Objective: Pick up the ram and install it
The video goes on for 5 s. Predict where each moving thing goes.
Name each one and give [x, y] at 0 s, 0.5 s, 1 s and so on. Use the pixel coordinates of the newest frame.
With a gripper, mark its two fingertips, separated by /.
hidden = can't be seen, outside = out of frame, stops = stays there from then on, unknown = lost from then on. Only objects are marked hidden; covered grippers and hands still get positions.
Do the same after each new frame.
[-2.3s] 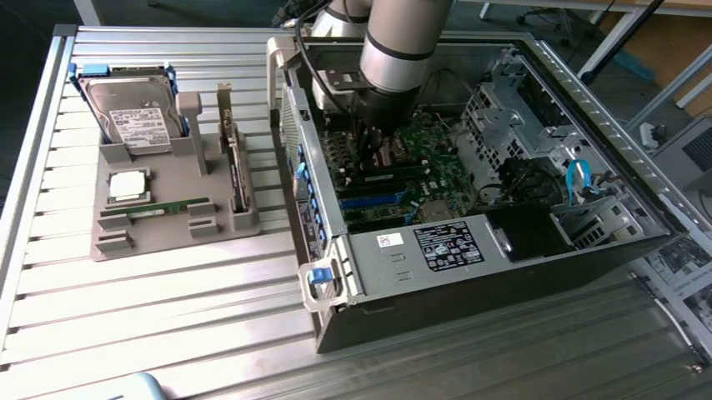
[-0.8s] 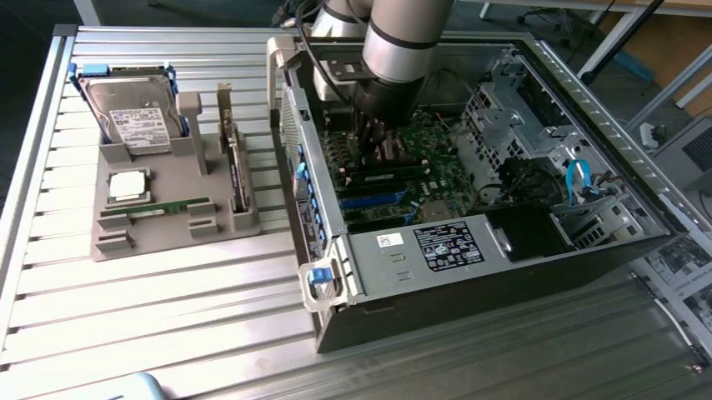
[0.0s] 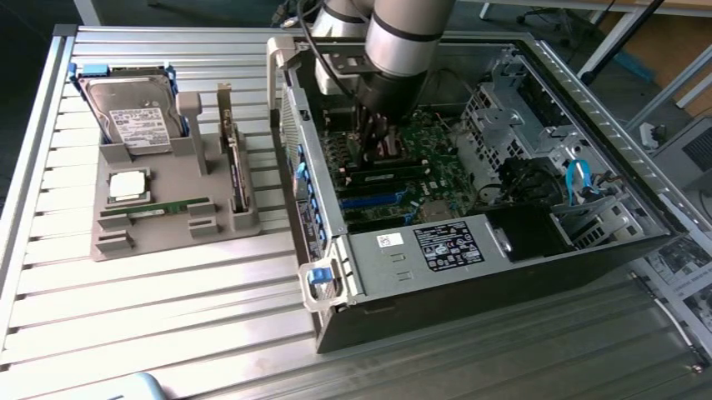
gripper: [363, 165]/[364, 166] [367, 165]/[367, 165] [376, 164]/[376, 164] [385, 164]/[385, 164] [394, 162]/[394, 162] [403, 158]/[403, 158] [410, 154]/[410, 154] [416, 151]/[416, 151] [421, 148]/[421, 148] [427, 145]/[427, 145] [433, 142]/[433, 142]

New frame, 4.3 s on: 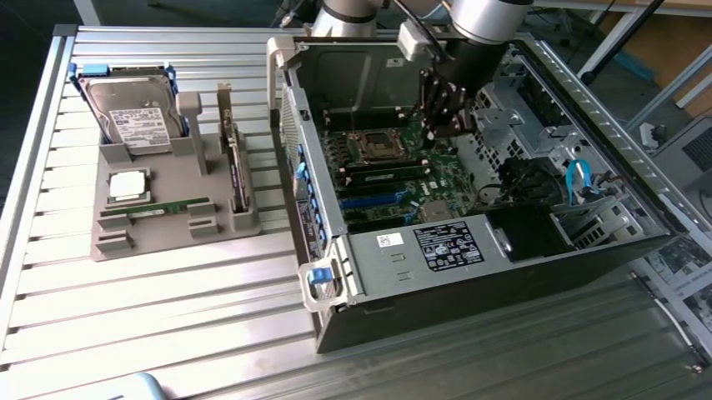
gripper: [424, 146]/[424, 146] [430, 143]/[430, 143] [436, 141]/[436, 141] [441, 137]/[442, 137] [448, 134]/[448, 134] stops

